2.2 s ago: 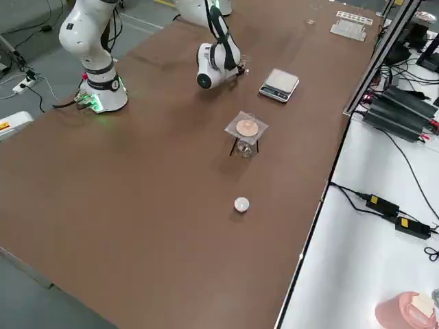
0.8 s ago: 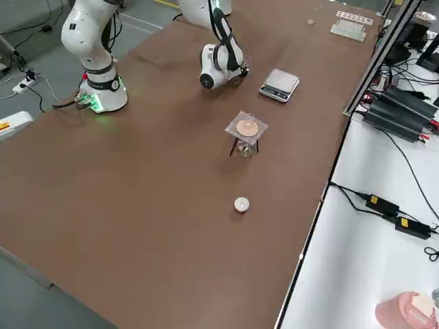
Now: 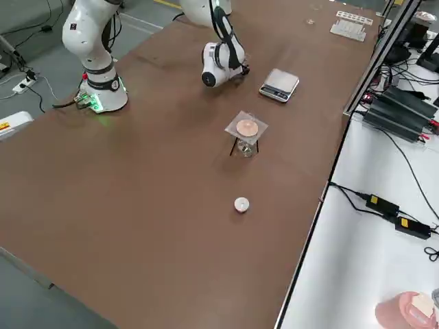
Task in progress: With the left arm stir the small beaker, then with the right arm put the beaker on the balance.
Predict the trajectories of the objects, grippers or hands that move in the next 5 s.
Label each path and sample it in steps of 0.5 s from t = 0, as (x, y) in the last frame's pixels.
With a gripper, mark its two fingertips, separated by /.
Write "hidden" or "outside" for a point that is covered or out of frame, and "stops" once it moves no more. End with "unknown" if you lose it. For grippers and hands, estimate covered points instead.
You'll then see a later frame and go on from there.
small clear glass beaker: (244, 64) (244, 63) (244, 62) (249, 60) (255, 57) (262, 56) (271, 57) (279, 60) (281, 67) (282, 70) (283, 73)
black two-finger gripper: (249, 70)/(239, 64) (249, 69)/(239, 63) (250, 68)/(239, 62) (255, 66)/(244, 60) (260, 64)/(249, 58) (266, 63)/(256, 58) (276, 65)/(266, 59) (284, 68)/(274, 62) (286, 75)/(276, 68) (287, 77)/(277, 71) (288, 80)/(278, 74)

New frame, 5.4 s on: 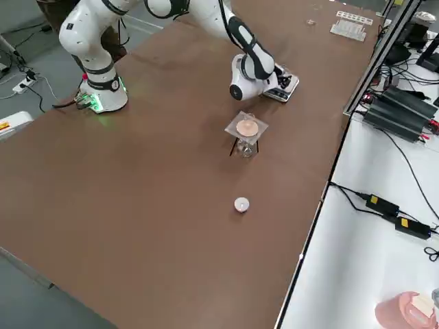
black two-finger gripper: (289, 82)/(279, 76) (291, 83)/(278, 75) (291, 83)/(278, 74) (290, 83)/(277, 73) (289, 79)/(277, 69) (290, 71)/(279, 62) (293, 57)/(285, 52) (294, 47)/(288, 44) (279, 52)/(278, 44) (252, 56)/(261, 39) (233, 61)/(246, 44)

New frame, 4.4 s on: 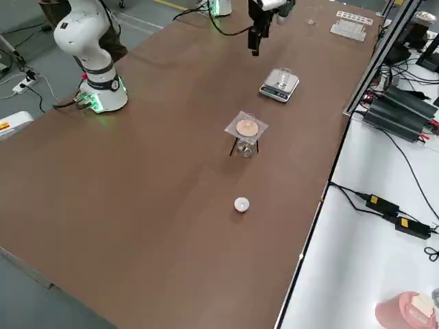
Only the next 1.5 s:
black two-finger gripper: (255, 56)/(264, 38) (237, 60)/(249, 43) (224, 62)/(239, 45) (221, 60)/(235, 44)

